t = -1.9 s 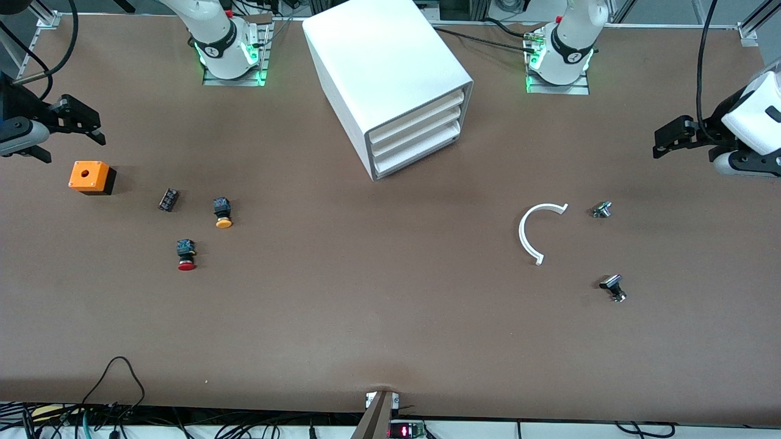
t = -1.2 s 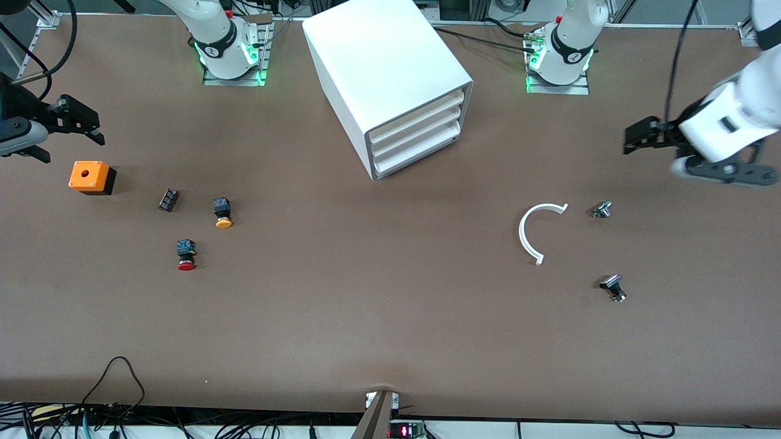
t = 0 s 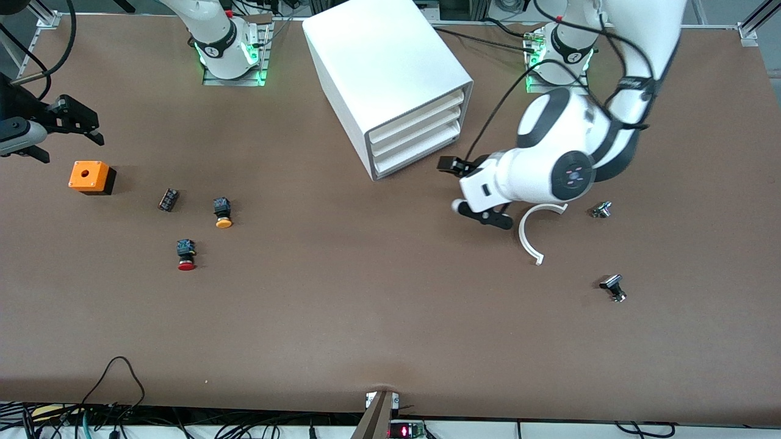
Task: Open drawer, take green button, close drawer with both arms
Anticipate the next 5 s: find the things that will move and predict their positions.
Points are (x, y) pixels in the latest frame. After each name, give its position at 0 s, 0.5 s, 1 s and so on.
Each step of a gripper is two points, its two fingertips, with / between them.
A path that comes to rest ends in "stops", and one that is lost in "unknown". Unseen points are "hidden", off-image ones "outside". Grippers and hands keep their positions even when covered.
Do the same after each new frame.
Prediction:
white bottom drawer: (395, 118) (395, 118) (395, 118) (395, 118) (395, 118) (395, 118) (395, 118) (395, 118) (398, 121) (404, 129) (414, 140)
robot's left gripper: (441, 168)/(474, 180) (411, 165)/(442, 175) (409, 171)/(438, 178) (404, 167)/(433, 173) (395, 157)/(423, 164) (393, 155)/(418, 161) (395, 155)/(410, 159) (397, 156)/(408, 159) (399, 158)/(410, 161) (405, 170)/(417, 172) (417, 185)/(429, 187)

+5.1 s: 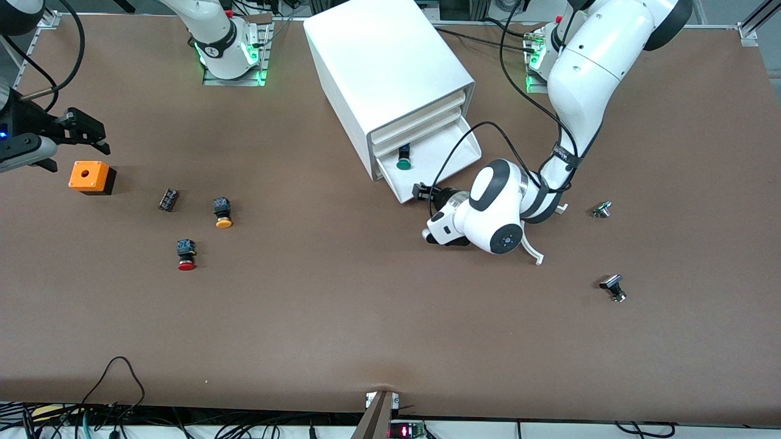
white bottom drawer: (417, 144) (425, 154) (431, 163) (437, 174) stops
green push button: (404, 155) (410, 164) (417, 173) (422, 184) (425, 189) stops
robot's left gripper: (418, 186)/(430, 188) (428, 200)/(439, 201) (432, 206)/(444, 206) (441, 223)/(457, 222) (444, 236)/(474, 231) (492, 252)/(525, 242) (566, 245)/(604, 231) (568, 243)/(606, 228) (561, 240)/(599, 227) stops
robot's right gripper: (58, 167)/(106, 151) (64, 174)/(111, 158) (76, 182)/(121, 166) (90, 179)/(134, 162) (150, 173)/(192, 155) (244, 171)/(285, 161) (322, 175)/(363, 171) (386, 175)/(424, 178) (404, 181)/(438, 185) (408, 183)/(439, 187) (416, 187)/(432, 189)

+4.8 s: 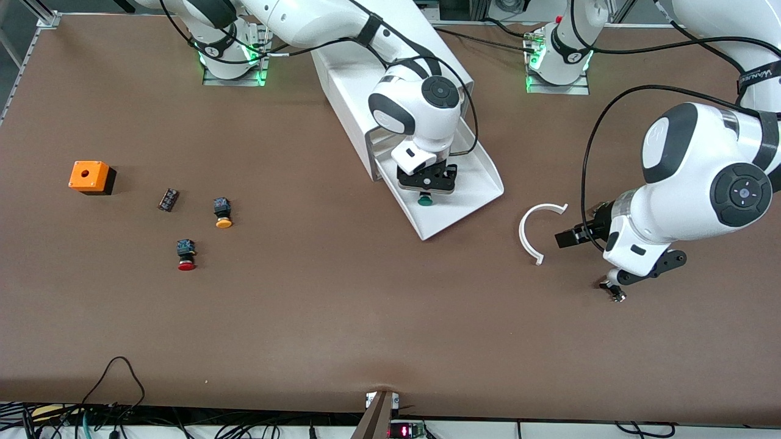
white bottom drawer: (439, 178) (439, 178) (439, 178) (439, 178) (439, 178) (439, 178) (434, 174) (421, 156) (408, 137) (395, 118) (395, 118)
green push button: (425, 189) (424, 194) (345, 201) (264, 208) (250, 212) (254, 202) stops
robot's left gripper: (559, 239)/(597, 226) (558, 239)/(596, 226) (553, 240)/(591, 227) (509, 260)/(540, 241) (477, 252)/(505, 233) (460, 236)/(486, 219) (447, 227)/(473, 210) (433, 210)/(459, 194) (419, 189)/(445, 173) (409, 175)/(435, 159) (405, 169)/(431, 153)
robot's right gripper: (409, 186)/(437, 189) (417, 191)/(429, 193) (371, 194)/(386, 194) (253, 200)/(268, 197) (240, 208)/(253, 205) (247, 201)/(258, 199) (242, 203)/(264, 199) (181, 196)/(218, 189) (94, 180)/(137, 167) (74, 149)/(119, 134) (67, 139)/(114, 124)

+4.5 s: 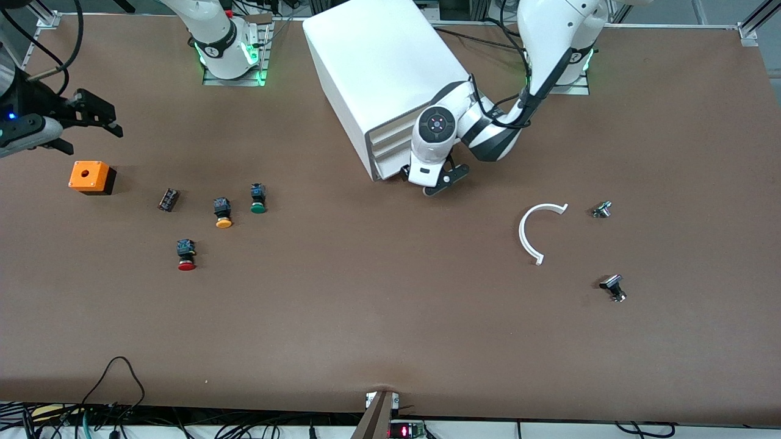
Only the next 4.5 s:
robot's left gripper: (410, 176)/(436, 160) (405, 169)/(431, 154) (402, 167)/(428, 151) (435, 204)/(460, 183) (475, 228)/(499, 202) (503, 230)/(529, 205) (549, 227)/(580, 204) (605, 204)/(646, 189) (641, 169)/(691, 170) (638, 161)/(690, 165)
robot's right gripper: (74, 150)/(119, 135) (67, 139)/(114, 124) (50, 133)/(100, 120) (50, 136)/(100, 123) (47, 143)/(98, 130) stops

